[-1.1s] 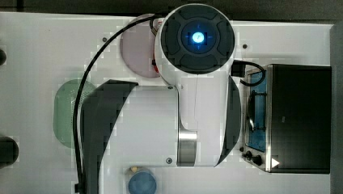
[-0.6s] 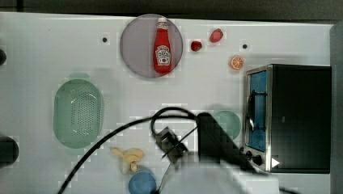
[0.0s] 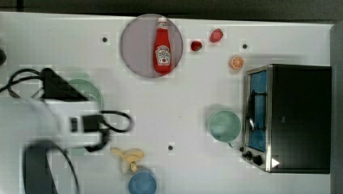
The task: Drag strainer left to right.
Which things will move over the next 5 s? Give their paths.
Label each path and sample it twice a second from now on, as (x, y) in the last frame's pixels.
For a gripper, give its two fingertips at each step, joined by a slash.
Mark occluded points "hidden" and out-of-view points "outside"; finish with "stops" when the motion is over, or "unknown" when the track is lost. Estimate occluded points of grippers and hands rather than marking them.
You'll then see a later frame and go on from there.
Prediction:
green oval strainer: (78, 114) (78, 114) (78, 114) (79, 113) (87, 112) (93, 112) (106, 114) (133, 110) (162, 110) (182, 111) (184, 110)
gripper: (101, 132)/(72, 108) (59, 142)/(45, 117) (55, 129)/(51, 104) (88, 131)/(87, 110) (105, 121)/(106, 100) (112, 134)/(113, 112) (125, 129)/(127, 108) (150, 125)/(150, 104) (181, 127)/(183, 105) (193, 127)/(194, 106) (196, 126)/(193, 105)

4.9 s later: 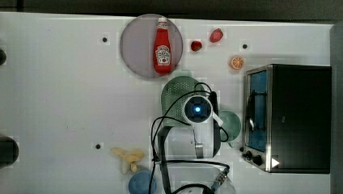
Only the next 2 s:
gripper: (198, 125)/(196, 104) (194, 120)/(188, 97) (179, 125)/(168, 96) (193, 150)/(173, 118) (192, 154)/(169, 119)

